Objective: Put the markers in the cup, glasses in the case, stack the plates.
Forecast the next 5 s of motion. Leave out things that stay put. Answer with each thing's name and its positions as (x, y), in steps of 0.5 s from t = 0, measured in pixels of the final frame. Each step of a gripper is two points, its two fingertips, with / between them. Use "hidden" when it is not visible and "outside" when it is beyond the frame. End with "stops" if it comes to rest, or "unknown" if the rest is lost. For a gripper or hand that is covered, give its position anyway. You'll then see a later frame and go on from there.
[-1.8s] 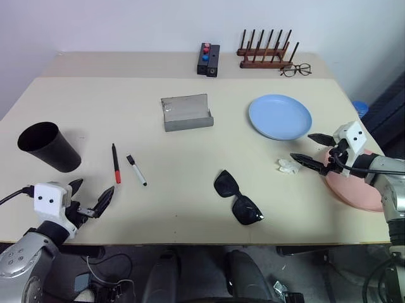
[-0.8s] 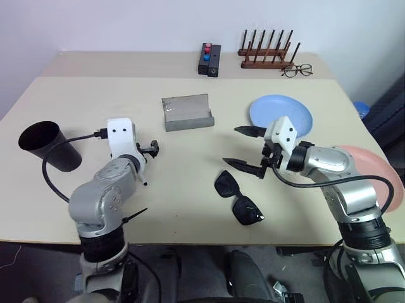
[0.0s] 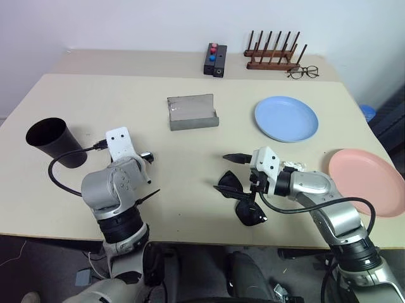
white marker with black cap: (137, 170) (137, 170) (137, 170) hidden hidden (121, 131) (46, 56) (14, 97) hidden hidden hidden
left gripper: (116, 155)/(149, 155) (114, 154)/(146, 154) (122, 156)/(144, 155) (135, 159)/(142, 159) (134, 149)/(139, 149) (115, 118)/(120, 118) (39, 51)/(47, 49) (6, 91)/(14, 89) (3, 105)/(27, 98) (0, 116)/(39, 106) (42, 132)/(78, 125)
right gripper: (213, 186)/(222, 157) (212, 186)/(223, 157) (212, 184)/(223, 156) (211, 184)/(221, 155) (211, 184)/(221, 155) (210, 182)/(221, 153) (207, 170)/(219, 144) (202, 167)/(215, 141) (201, 167)/(214, 141) (200, 170)/(212, 142) (203, 178)/(214, 149)

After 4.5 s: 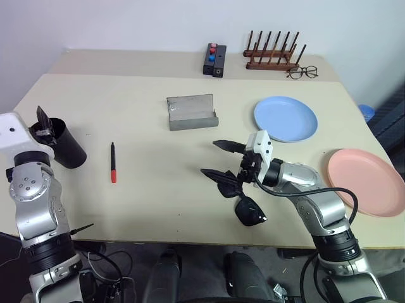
black marker with red cap: (113, 163) (111, 164) (109, 165) (109, 165) (100, 121) (63, 88) (19, 95) (22, 109) hidden hidden hidden
left gripper: (0, 116)/(39, 106) (42, 132)/(78, 125) (84, 148)/(118, 145) (98, 158)/(116, 157) (95, 118)/(102, 117) (58, 85)/(65, 83) (15, 92)/(22, 90) (16, 113)/(30, 109) (8, 122)/(39, 112) (109, 109)/(137, 113) (156, 114)/(175, 125)
right gripper: (200, 170)/(212, 142) (203, 178)/(214, 149) (207, 186)/(216, 157) (198, 187)/(207, 155) (196, 174)/(207, 143) (189, 163)/(202, 132) (179, 163)/(193, 130) (177, 166)/(190, 133) (178, 166)/(190, 134) (178, 163)/(190, 132) (205, 162)/(219, 134)

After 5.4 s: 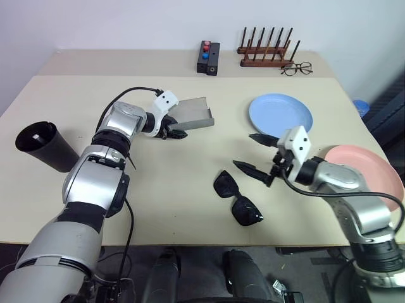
grey glasses case: (187, 115) (187, 122) (178, 167) stops
black sunglasses: (239, 198) (239, 198) (239, 198) (239, 198) (239, 198) (242, 197) (254, 188) (260, 181) (260, 177) (256, 173) (228, 164)
left gripper: (177, 121)/(188, 135) (182, 134)/(185, 138) (165, 181)/(168, 186) (167, 182)/(168, 189) (174, 168)/(174, 183) (185, 176)/(187, 193) (186, 180)/(190, 197) (185, 178)/(189, 195) (185, 176)/(189, 192) (180, 172)/(186, 188) (152, 169)/(160, 184)
right gripper: (232, 161)/(248, 135) (256, 171)/(270, 145) (253, 179)/(266, 152) (246, 181)/(257, 154) (239, 192)/(251, 167) (238, 196)/(250, 176) (250, 191)/(256, 181) (256, 183)/(260, 178) (258, 179)/(263, 172) (256, 175)/(259, 168) (228, 164)/(231, 157)

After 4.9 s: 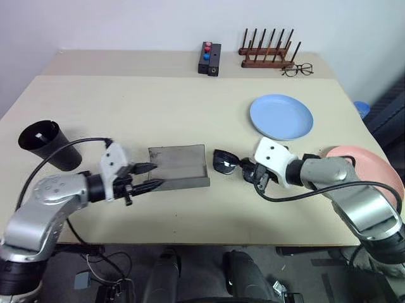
grey glasses case: (178, 168) (178, 168) (177, 169) (182, 170) (183, 171) (185, 170) (185, 170) (185, 178) stops
black sunglasses: (240, 167) (178, 152) (177, 165) (183, 172) (184, 174) (185, 174) (185, 174) hidden hidden hidden hidden
left gripper: (158, 166)/(166, 181) (127, 183)/(137, 196) (127, 188)/(135, 203) (130, 186)/(137, 201) (130, 182)/(138, 197) (152, 133)/(154, 134) (188, 145)/(189, 147) (187, 171)/(187, 174) (187, 177)/(188, 180) (182, 167)/(182, 170) (187, 171)/(188, 174)
right gripper: (240, 167)/(243, 160) (179, 151)/(182, 145) (177, 165)/(179, 158) (184, 173)/(185, 166) (182, 176)/(186, 158) (208, 172)/(213, 151) (225, 186)/(230, 163) (223, 176)/(229, 153) (225, 172)/(231, 151) (273, 136)/(278, 129) (282, 133)/(284, 129)

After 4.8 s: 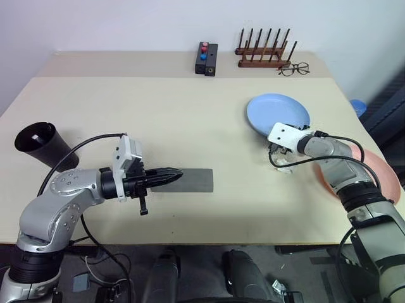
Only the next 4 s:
blue plate: (278, 116) (296, 104) (367, 153) (367, 167) (368, 180) stops
crumpled white tissue: (290, 167) (290, 167) (290, 167) (290, 167) (293, 169) (294, 168) (335, 167) (349, 176) (348, 181)
left gripper: (183, 171)/(184, 174) (193, 171)/(194, 174) (201, 168)/(202, 170) (194, 175)/(194, 177) (187, 179)/(187, 182) (188, 178)/(189, 181) (196, 180)/(196, 183) (197, 179)/(197, 181) (148, 163)/(150, 165)
right gripper: (275, 134)/(278, 130) (291, 131)/(294, 127) (354, 182)/(357, 177) (329, 180)/(339, 165) (289, 177)/(301, 157) (289, 171)/(294, 164) (331, 170)/(334, 166) (336, 176)/(354, 160) (285, 164)/(303, 141)

